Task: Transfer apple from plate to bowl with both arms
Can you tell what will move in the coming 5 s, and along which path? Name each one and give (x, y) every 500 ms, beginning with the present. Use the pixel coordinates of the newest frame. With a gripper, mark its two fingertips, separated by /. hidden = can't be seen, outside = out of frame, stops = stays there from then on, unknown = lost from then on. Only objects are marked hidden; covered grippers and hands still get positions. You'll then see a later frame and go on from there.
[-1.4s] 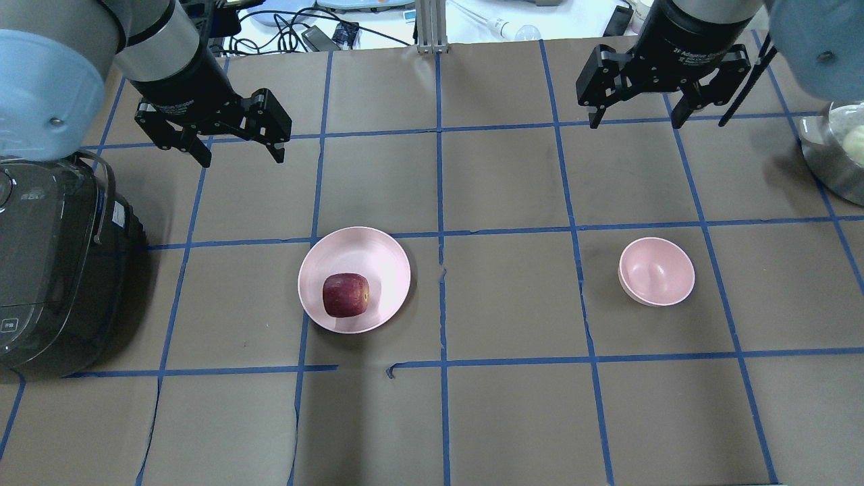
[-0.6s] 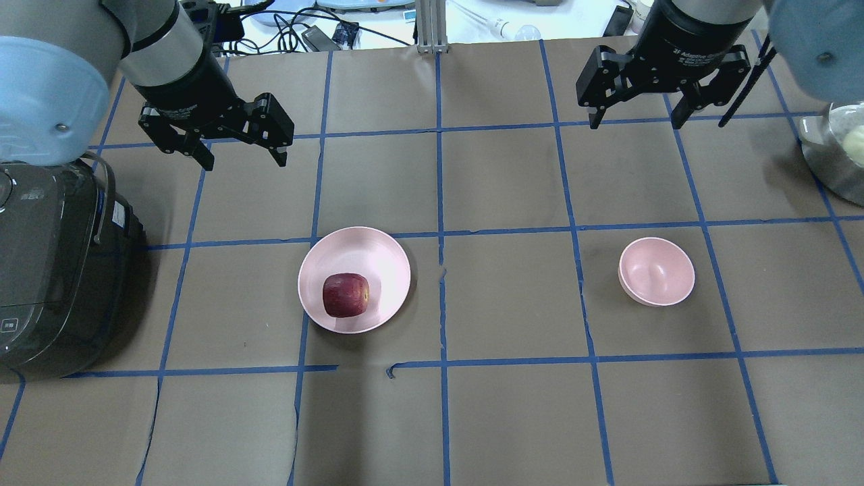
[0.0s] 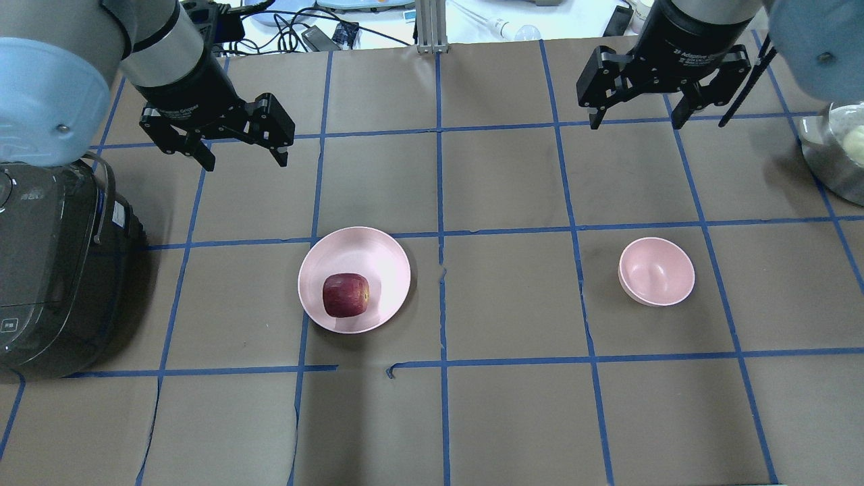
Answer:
robot's left gripper: (216, 167)/(283, 162) (216, 158)/(282, 153) (218, 157)/(283, 152) (219, 157)/(285, 152) (235, 167)/(298, 162) (288, 226)/(344, 222) (307, 266)/(359, 260) (315, 282)/(367, 277) (323, 291)/(373, 287) (329, 297)/(378, 295) (337, 296)/(373, 294)
robot's right gripper: (597, 120)/(672, 122) (597, 121)/(673, 122) (598, 120)/(673, 121) (599, 120)/(674, 120) (599, 119)/(675, 120) (600, 119)/(676, 120) (600, 119)/(676, 120) (599, 120)/(675, 120) (598, 121)/(674, 122) (605, 132)/(679, 131) (646, 186)/(712, 185)

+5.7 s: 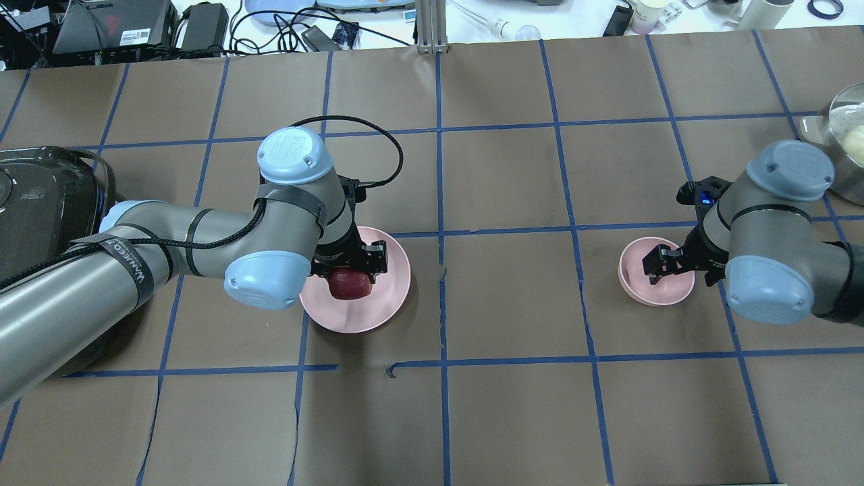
dark red apple: (350, 279) (350, 262) (351, 252) (356, 241) (360, 238) (373, 242) (410, 248) (463, 254) (500, 262) (514, 274) (514, 281)
small pink bowl: (656, 271) (652, 268) (637, 247) (575, 235) (522, 260) (509, 277) stops
robot's left gripper: (335, 280)/(372, 278) (336, 261)/(374, 259) (337, 254)/(375, 251) (345, 240)/(382, 235) (345, 238)/(383, 232) (353, 246)/(391, 238) (397, 249)/(433, 234) (453, 261)/(490, 244) (487, 267)/(525, 253) (498, 279)/(534, 268) (492, 283)/(530, 272)
robot's right gripper: (658, 275)/(710, 278) (669, 276)/(685, 277) (668, 249)/(674, 250) (596, 234)/(601, 234) (539, 260)/(543, 261) (532, 261)/(551, 261) (559, 170)/(612, 169) (622, 97)/(696, 90) (629, 80)/(708, 80) (623, 72)/(701, 73) (623, 89)/(700, 90)

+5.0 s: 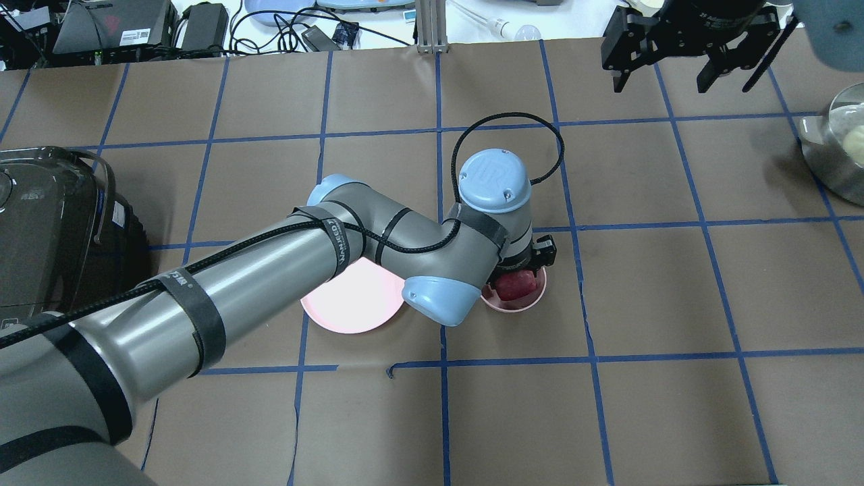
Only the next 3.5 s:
robot's left gripper: (492, 283)/(530, 272) (475, 266)/(525, 250) (415, 235)/(470, 221) (280, 187)/(343, 183) (211, 141)/(281, 135) (191, 136)/(261, 129) stops

